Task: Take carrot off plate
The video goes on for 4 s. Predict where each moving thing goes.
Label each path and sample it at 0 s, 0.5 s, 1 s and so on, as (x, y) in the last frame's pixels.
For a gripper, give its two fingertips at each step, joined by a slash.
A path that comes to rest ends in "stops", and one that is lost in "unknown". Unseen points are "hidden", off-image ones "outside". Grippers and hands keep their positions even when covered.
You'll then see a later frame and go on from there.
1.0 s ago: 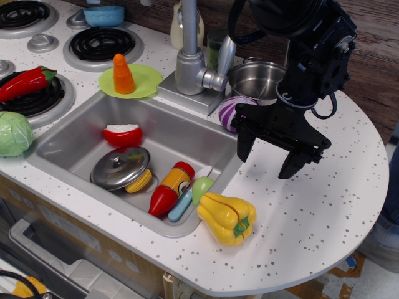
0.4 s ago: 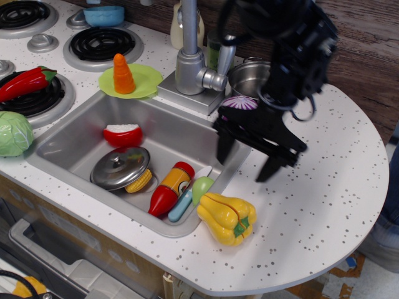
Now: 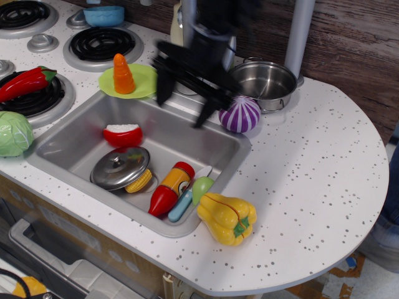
orange toy carrot: (123, 76) (123, 76) (123, 76) (123, 76) (123, 76) (124, 72) (125, 67) (158, 110) (160, 144)
black robot gripper: (160, 105)/(197, 127) (114, 70)/(142, 92) (87, 44)/(107, 60) (93, 53)/(115, 72) (106, 67)/(125, 85) (109, 64)/(127, 80) (113, 62)/(129, 75) (145, 106)/(164, 119) (153, 123)/(177, 136)

